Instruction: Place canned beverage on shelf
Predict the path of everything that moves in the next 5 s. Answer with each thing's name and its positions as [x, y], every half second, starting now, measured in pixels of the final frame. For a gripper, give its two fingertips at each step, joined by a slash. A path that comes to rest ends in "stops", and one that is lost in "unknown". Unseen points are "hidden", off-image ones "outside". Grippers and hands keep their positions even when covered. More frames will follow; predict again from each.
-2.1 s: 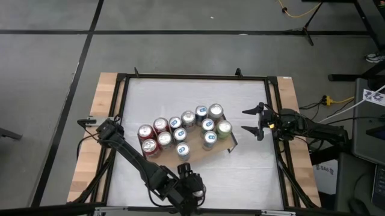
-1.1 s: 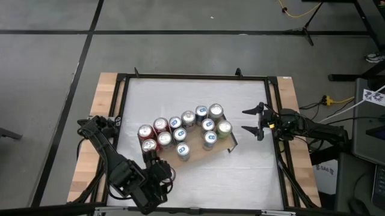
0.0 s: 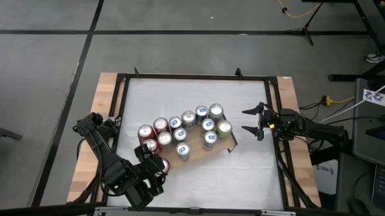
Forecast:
robot's left gripper: [161, 158]/[166, 171] [160, 158]/[166, 172] [161, 156]/[167, 170] [163, 152]/[169, 167] [163, 152]/[169, 166] [164, 150]/[170, 166] [163, 150]/[170, 166] [161, 145]/[168, 162] [158, 119]/[163, 140] [149, 91]/[154, 111] [144, 90]/[147, 108]

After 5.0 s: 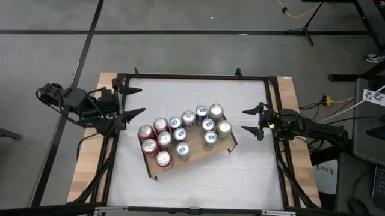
robot's left gripper: [144, 90]/[147, 108] [132, 95]/[132, 112] [132, 106]/[130, 123] [138, 114]/[136, 129] [141, 111]/[141, 124] [145, 107]/[145, 119] [150, 109]/[150, 120] [151, 109]/[152, 120] [153, 112]/[153, 123] stops

